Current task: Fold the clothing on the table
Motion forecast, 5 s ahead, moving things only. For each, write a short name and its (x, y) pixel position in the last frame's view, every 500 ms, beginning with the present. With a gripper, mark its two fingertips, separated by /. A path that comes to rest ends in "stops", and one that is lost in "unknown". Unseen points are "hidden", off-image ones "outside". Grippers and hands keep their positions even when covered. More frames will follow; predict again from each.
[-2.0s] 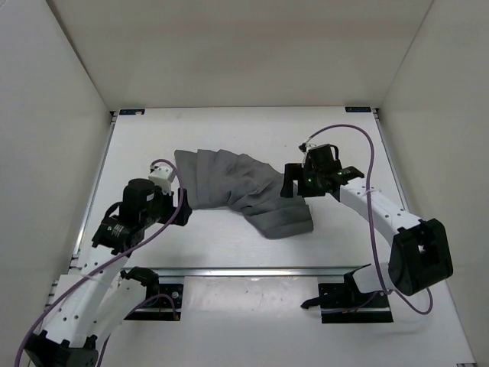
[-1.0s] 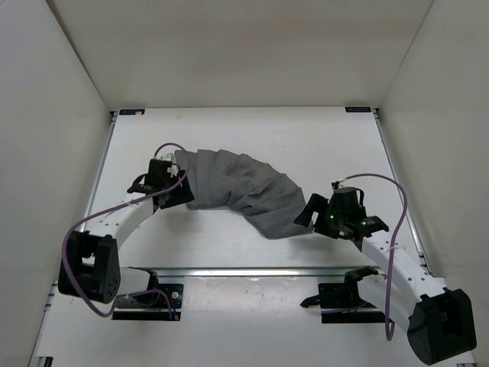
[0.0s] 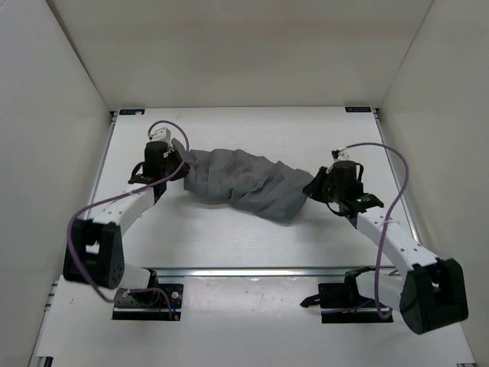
grey pleated skirt: (243, 182) (243, 177) (244, 178) (244, 182) (245, 181) (243, 180) (237, 177) (244, 165) (236, 104) (247, 177) (247, 193)
robot's left gripper: (188, 165)/(188, 165) (157, 116)/(157, 116) (172, 171)/(189, 164) (181, 211)/(198, 204) (194, 215)/(206, 210) (199, 202)/(199, 202) (174, 125)/(174, 125) (196, 110)/(196, 110) (197, 136)/(197, 136) (205, 215)/(205, 215) (200, 231)/(200, 231)
robot's right gripper: (304, 189)/(304, 189) (326, 136)/(326, 136) (304, 147)/(315, 149) (297, 206)/(310, 209) (290, 228)/(301, 232) (290, 217)/(290, 217) (312, 141)/(312, 141) (293, 114)/(293, 114) (300, 127)/(300, 127) (293, 214)/(293, 214) (298, 243)/(298, 243)

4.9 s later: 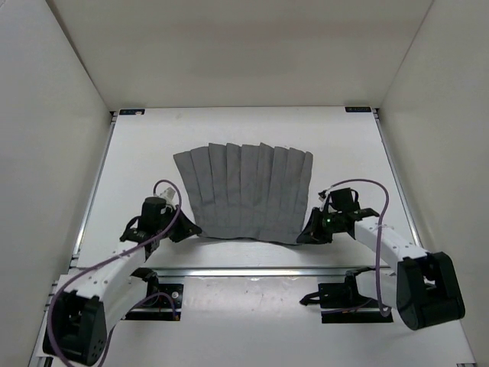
grey pleated skirt: (247, 190) (247, 203) (244, 200) (239, 190) (238, 188) (238, 187) (241, 188) (249, 191) (235, 191) (223, 197) (215, 201)
robot's left gripper: (200, 230)/(200, 230) (198, 235)/(198, 235) (193, 202)/(193, 202) (191, 174)/(195, 171) (181, 190)/(193, 181) (180, 225)/(191, 213) (183, 214)/(183, 214) (193, 214)/(193, 214) (196, 212)/(198, 210) (200, 217)/(200, 216) (196, 219)/(197, 219)
robot's right gripper: (298, 241)/(298, 241) (309, 244)/(309, 244) (303, 206)/(303, 206) (292, 169)/(293, 170) (299, 175)/(310, 182) (294, 202)/(304, 212) (298, 204)/(298, 205) (318, 199)/(318, 199) (269, 172)/(269, 172) (219, 196)/(219, 196) (202, 218)/(202, 218)

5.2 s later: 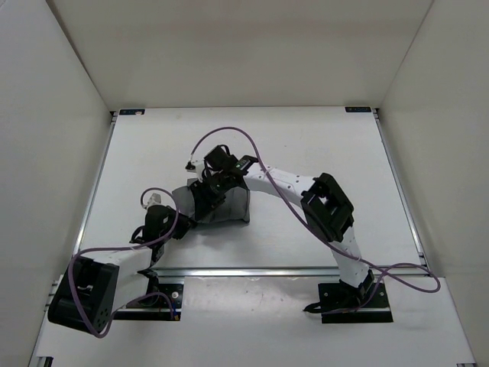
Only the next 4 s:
grey pleated skirt: (214, 202) (215, 200) (215, 200) (237, 175) (241, 174) (235, 178) stops
robot's left gripper: (196, 220)/(196, 219) (192, 219)/(193, 218) (183, 211)/(189, 202) (177, 207)/(186, 199) (178, 212)/(187, 204) (176, 212)/(186, 204) (176, 212)/(186, 203) (173, 213)/(186, 203) (169, 200)/(193, 194)
robot's right gripper: (196, 220)/(201, 216) (231, 198)/(235, 196) (210, 211)/(210, 211) (237, 187)/(239, 187) (233, 188)/(235, 188) (230, 190)/(231, 190) (223, 193)/(225, 192) (215, 199)/(216, 198) (273, 145)/(279, 143)

